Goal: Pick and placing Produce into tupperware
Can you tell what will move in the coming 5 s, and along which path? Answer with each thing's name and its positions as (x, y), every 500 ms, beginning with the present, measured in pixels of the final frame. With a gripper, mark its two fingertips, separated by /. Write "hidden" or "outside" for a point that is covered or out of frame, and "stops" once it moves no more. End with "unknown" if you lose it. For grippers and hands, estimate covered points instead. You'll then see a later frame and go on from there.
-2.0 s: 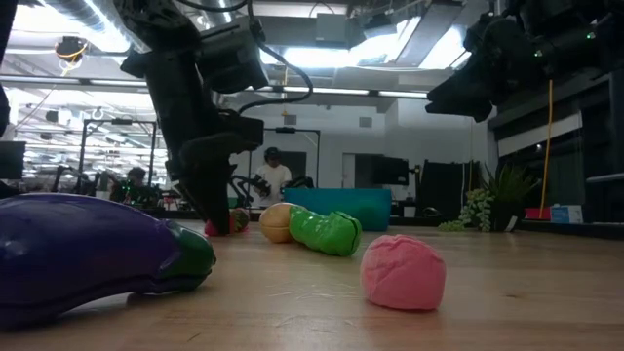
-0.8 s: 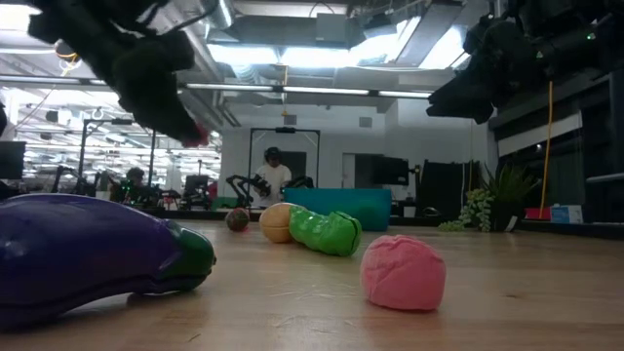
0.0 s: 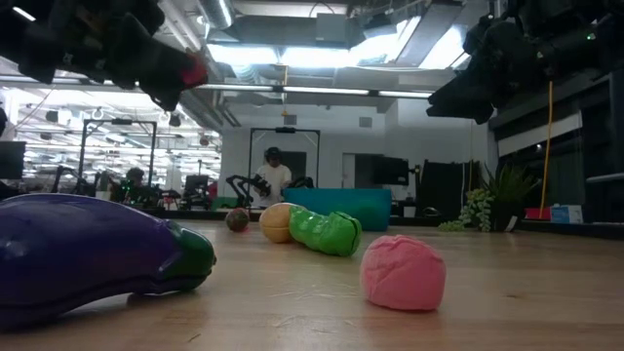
small red toy fruit: (192, 69) (194, 67) (200, 81) (218, 100) (242, 122) (281, 136) (315, 150) (324, 161) (321, 173) (320, 180) hidden
robot's left gripper: (205, 78)/(195, 67) (207, 76)/(197, 64) (212, 89)/(205, 78) (218, 120)/(215, 112) (248, 129)/(248, 124) (299, 137)/(299, 134) (318, 156)/(318, 154) (325, 172)/(324, 170) (316, 190)/(315, 188) (322, 188)/(321, 185) (315, 176)/(315, 174)

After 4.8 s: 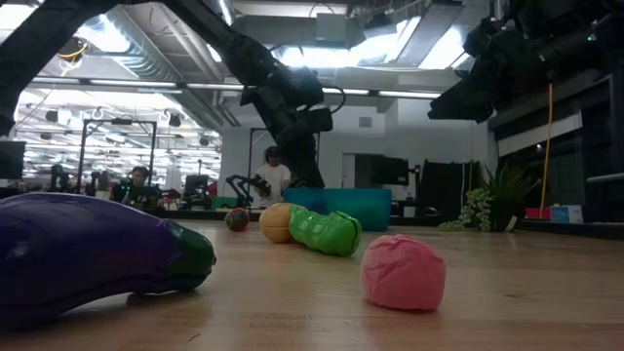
robot's left gripper: (321, 187)/(321, 186) (301, 144)/(301, 139) (274, 104)/(272, 98) (232, 86)/(226, 78) (200, 80)/(192, 72) (180, 81)/(170, 73) (166, 84)/(155, 79) (161, 88)/(150, 84) stops
robot's right gripper: (430, 107)/(427, 117) (430, 107)/(427, 116) (429, 112)/(427, 123) (416, 114)/(412, 123) (422, 35)/(410, 56) (384, 29)/(379, 53) (342, 102)/(353, 116) (302, 138)/(330, 152) (307, 202)/(337, 207) (299, 212)/(331, 218) (308, 244)/(339, 247)

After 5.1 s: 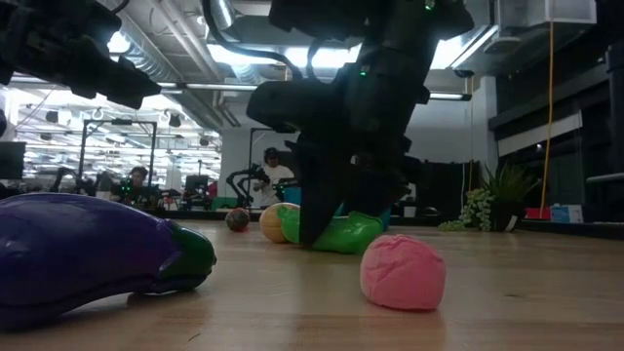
green toy pea pod: (330, 230) (325, 229) (328, 162) (375, 70) (362, 84) (349, 97) (354, 96) (385, 73) (391, 77) (381, 95) (370, 111)
robot's left gripper: (158, 91)/(150, 88) (159, 92)/(149, 88) (155, 100)/(146, 96) (149, 103)/(142, 100) (146, 102)/(140, 99) (144, 101)/(142, 100) (143, 101)/(143, 100) (144, 101)/(142, 100) (148, 99)/(142, 97) (149, 99)/(141, 95) (159, 95)/(154, 93)
robot's right gripper: (307, 247)/(338, 250) (310, 241)/(328, 243) (319, 175)/(332, 175) (368, 86)/(378, 85) (388, 138)/(400, 133) (328, 143)/(342, 145) (337, 86)/(345, 96) (370, 71)/(371, 82) (377, 75)/(374, 87) (371, 91)/(368, 100) (358, 117)/(358, 124)

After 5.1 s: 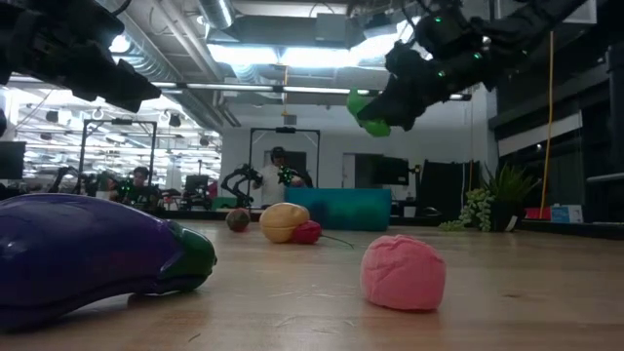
green toy pea pod: (368, 114) (350, 146) (331, 171) (324, 190) hidden hidden hidden hidden hidden hidden hidden
robot's left gripper: (158, 95)/(155, 93) (157, 95)/(156, 95) (157, 96)/(156, 95) (158, 97)/(154, 95) (159, 97)/(154, 94) (165, 92)/(161, 90) (171, 94)/(170, 92) (183, 120)/(176, 114) (203, 113)/(196, 110) (236, 135)/(242, 126) (222, 160)/(242, 153)
robot's right gripper: (358, 117)/(358, 124) (342, 148)/(343, 152) (323, 173)/(325, 177) (321, 196)/(324, 200) (322, 189)/(327, 196) (333, 117)/(336, 127) (359, 105)/(358, 119) (360, 101)/(359, 117) (361, 102)/(359, 118) (365, 108)/(362, 122) (370, 113)/(366, 125)

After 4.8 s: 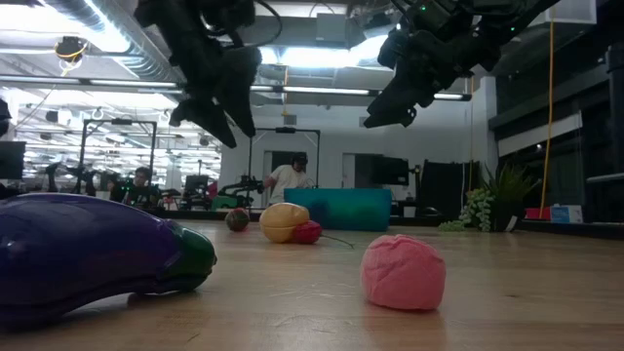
red toy produce with green end: (237, 219) (237, 219) (237, 219) (237, 219) (237, 219) (238, 219) (242, 219) (235, 196) (221, 141) (221, 118) (224, 104)
robot's left gripper: (233, 147)/(249, 137) (215, 184)/(237, 180) (230, 191)/(256, 183) (230, 212)/(258, 206) (227, 229)/(255, 224) (227, 232)/(249, 229) (242, 230)/(245, 229) (240, 212)/(243, 211) (228, 143)/(230, 143) (219, 128)/(221, 127) (233, 118)/(234, 116)
robot's right gripper: (369, 112)/(365, 125) (372, 115)/(367, 127) (379, 121)/(373, 133) (382, 124)/(374, 134) (381, 124)/(373, 133) (381, 124)/(373, 133) (383, 125)/(374, 133) (383, 125)/(374, 134) (398, 130)/(389, 138) (447, 52)/(433, 64) (479, 23)/(461, 38)

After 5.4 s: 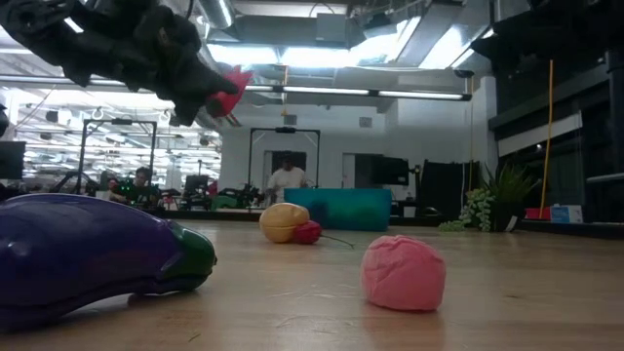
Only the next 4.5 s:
red toy produce with green end: (227, 93) (231, 70) (266, 92) (296, 121) (322, 148) (330, 175) (330, 189) (331, 195) stops
robot's left gripper: (237, 96)/(237, 94) (241, 71)/(240, 68) (269, 100)/(268, 97) (320, 126)/(320, 125) (334, 153)/(334, 151) (336, 176)/(336, 175) (326, 198)/(326, 198) (325, 198)/(327, 197) (330, 188)/(332, 186) (325, 130)/(326, 128)
robot's right gripper: (494, 29)/(472, 47) (494, 31)/(472, 49) (492, 36)/(470, 53) (481, 58)/(461, 75) stops

